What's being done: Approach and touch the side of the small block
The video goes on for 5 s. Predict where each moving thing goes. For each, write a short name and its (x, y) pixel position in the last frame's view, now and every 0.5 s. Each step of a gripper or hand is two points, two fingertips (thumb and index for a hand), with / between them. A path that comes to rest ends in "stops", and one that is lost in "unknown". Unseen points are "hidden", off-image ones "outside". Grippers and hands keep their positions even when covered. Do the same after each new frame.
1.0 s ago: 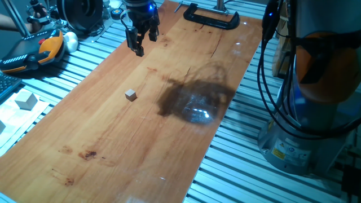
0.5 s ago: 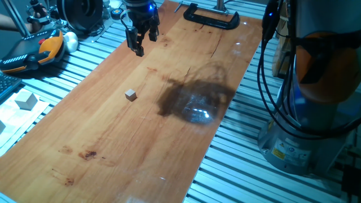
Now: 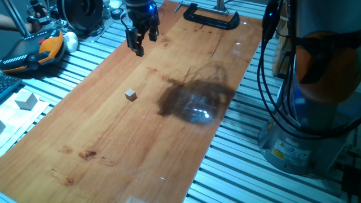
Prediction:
black robot gripper: (140, 55)/(153, 40) (144, 56)/(151, 43) (147, 54)/(149, 49) (147, 52)/(149, 51) (147, 52)/(149, 51) (147, 52)/(149, 51) (147, 52)/(149, 51) (147, 52)/(149, 51) (144, 56)/(146, 54) (137, 65)/(140, 63) (133, 72)/(135, 70)
human hand: (37, 23)/(41, 26) (37, 23)/(41, 26) (37, 23)/(41, 26) (37, 23)/(41, 26) (37, 23)/(41, 26) (36, 21)/(40, 24) (32, 12)/(36, 16) outside outside outside (27, 6)/(33, 9)

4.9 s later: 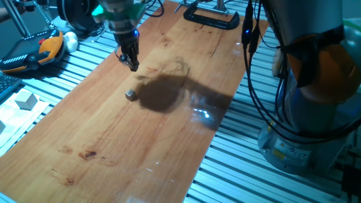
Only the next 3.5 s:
black robot gripper: (133, 71)/(135, 69) (134, 77)/(136, 75) (134, 82)/(136, 81) (134, 86)/(136, 84) (134, 89)/(136, 87) (134, 90)/(136, 88) (133, 81)/(135, 80) (133, 76)/(136, 74)

